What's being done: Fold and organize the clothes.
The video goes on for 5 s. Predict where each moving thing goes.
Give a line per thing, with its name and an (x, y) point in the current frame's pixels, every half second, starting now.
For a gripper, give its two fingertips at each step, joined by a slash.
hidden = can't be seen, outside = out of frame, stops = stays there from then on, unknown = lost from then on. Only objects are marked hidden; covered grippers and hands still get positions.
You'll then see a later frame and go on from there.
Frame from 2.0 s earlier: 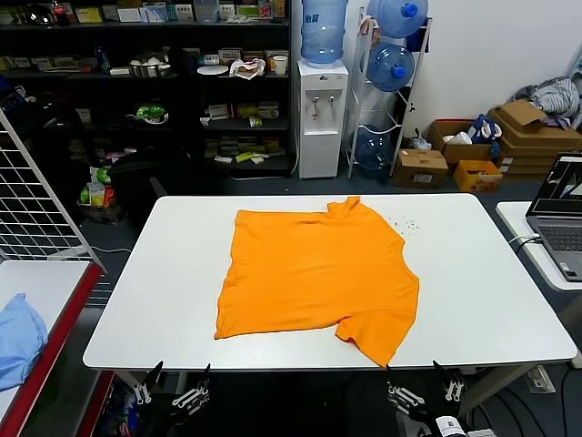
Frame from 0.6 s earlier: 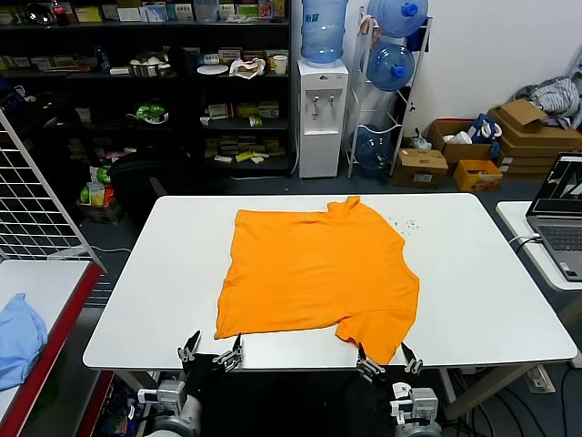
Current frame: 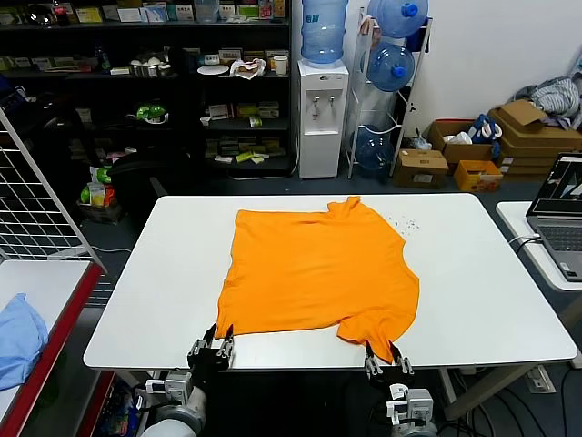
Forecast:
robot's left gripper: (217, 327)/(234, 328) (223, 330)/(225, 330) (219, 339)/(221, 339) (220, 328)/(222, 328) (226, 292)/(228, 292) (224, 272)/(232, 272) (210, 280)/(238, 279) (210, 300)/(243, 300) (209, 302)/(241, 301) (213, 302)/(238, 302) (224, 304)/(230, 304)
robot's right gripper: (386, 337)/(369, 337) (381, 338)/(378, 338) (396, 344)/(393, 344) (395, 302)/(392, 302) (384, 266)/(381, 266) (384, 257)/(372, 257) (408, 261)/(376, 263) (424, 289)/(389, 291) (425, 296)/(391, 298) (417, 302)/(396, 302) (410, 301)/(407, 301)

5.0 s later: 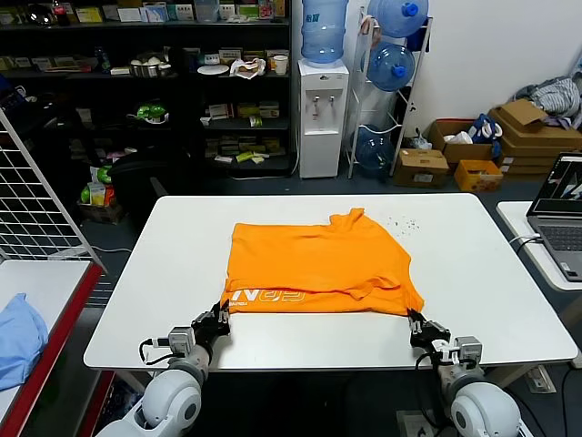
orange T-shirt: (319, 267) (318, 273) (315, 295) (315, 302) stops
robot's left gripper: (224, 304)/(230, 304) (216, 306)/(218, 306) (207, 329)/(209, 329) (197, 340)/(214, 340) (192, 287)/(225, 285) (207, 251)/(236, 248) (210, 250)/(238, 249) (214, 251)/(237, 251) (224, 254)/(230, 254) (225, 251)/(227, 251) (219, 250)/(221, 250)
robot's right gripper: (410, 301)/(407, 301) (418, 305)/(415, 305) (420, 334)/(417, 334) (434, 319)/(414, 319) (425, 250)/(389, 249) (388, 219)/(357, 216) (369, 229)/(341, 226) (361, 234)/(338, 232) (349, 231)/(343, 231) (352, 228)/(350, 228) (373, 235)/(371, 235)

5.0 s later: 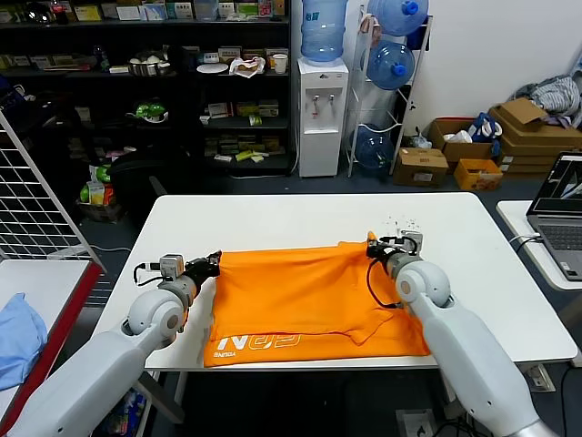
orange T-shirt: (316, 304) (319, 312) (321, 321) (323, 326) (323, 326) (323, 326) (324, 326) (320, 325) (276, 320) (219, 318) (203, 316)
robot's left gripper: (219, 250)/(221, 250) (224, 265)/(226, 265) (225, 285)/(227, 285) (214, 297)/(233, 300) (202, 309)/(236, 313) (205, 320)/(237, 323) (220, 328)/(233, 329) (226, 326)/(229, 326) (187, 307)/(189, 307) (100, 294)/(103, 293) (130, 295)/(133, 295)
robot's right gripper: (373, 235)/(371, 235) (387, 254)/(384, 254) (393, 275)/(390, 275) (409, 289)/(385, 290) (423, 294)/(386, 295) (425, 295)/(387, 297) (426, 294)/(388, 295) (425, 292)/(387, 293) (419, 285)/(382, 285) (407, 280)/(371, 282) (410, 285)/(374, 286)

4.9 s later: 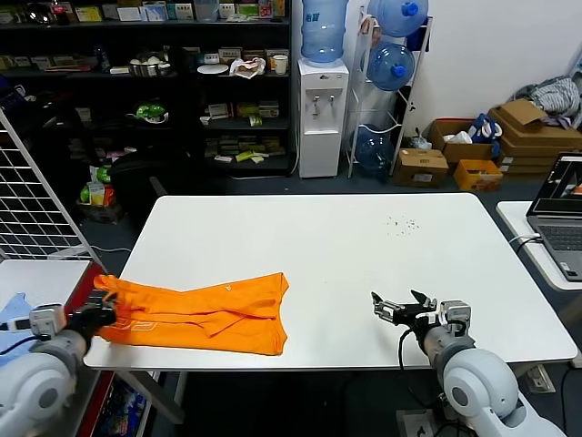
orange T-shirt: (197, 316) (226, 315) (234, 315) (235, 315) (236, 316) (236, 316) (236, 316) (236, 315) (236, 315) (223, 309) (168, 296)
robot's left gripper: (108, 291)/(111, 290) (208, 300)/(211, 299) (256, 295)/(258, 294) (255, 291)/(267, 288) (189, 291)/(221, 286) (175, 304)/(206, 303) (176, 309)/(206, 308) (187, 309)/(201, 309) (194, 306)/(196, 306) (188, 287)/(190, 287) (136, 263)/(138, 263)
robot's right gripper: (408, 284)/(373, 285) (416, 295)/(379, 294) (416, 298)/(379, 297) (415, 300)/(378, 298) (410, 297)/(374, 296) (410, 298)/(375, 297) (412, 299)/(376, 298) (412, 300)/(376, 298) (412, 300)/(376, 299) (409, 295)/(373, 295) (404, 286)/(369, 287)

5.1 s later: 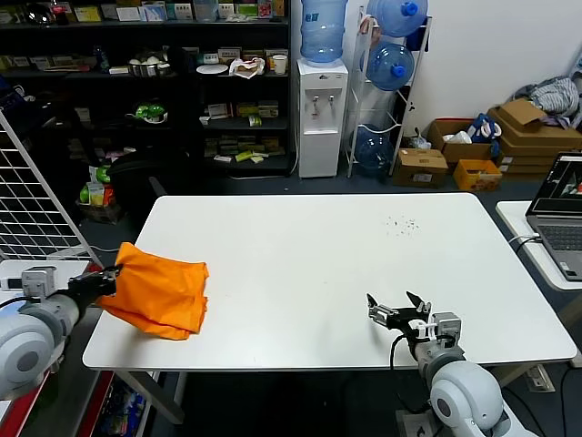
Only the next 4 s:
orange T-shirt: (156, 293) (125, 286) (178, 290) (259, 292) (318, 293) (336, 294) (342, 299) stops
robot's left gripper: (123, 261)/(125, 261) (92, 251)/(95, 251) (186, 274)/(188, 273) (313, 272)/(315, 272) (370, 280)/(372, 279) (381, 272)/(387, 270) (316, 274)/(342, 273) (210, 287)/(246, 291) (171, 323)/(213, 329)
robot's right gripper: (403, 285)/(368, 286) (405, 284)/(369, 285) (427, 296)/(389, 294) (461, 309)/(419, 303) (476, 306)/(431, 300) (480, 293)/(433, 288) (462, 273)/(418, 275) (464, 283)/(422, 286) (471, 299)/(426, 303)

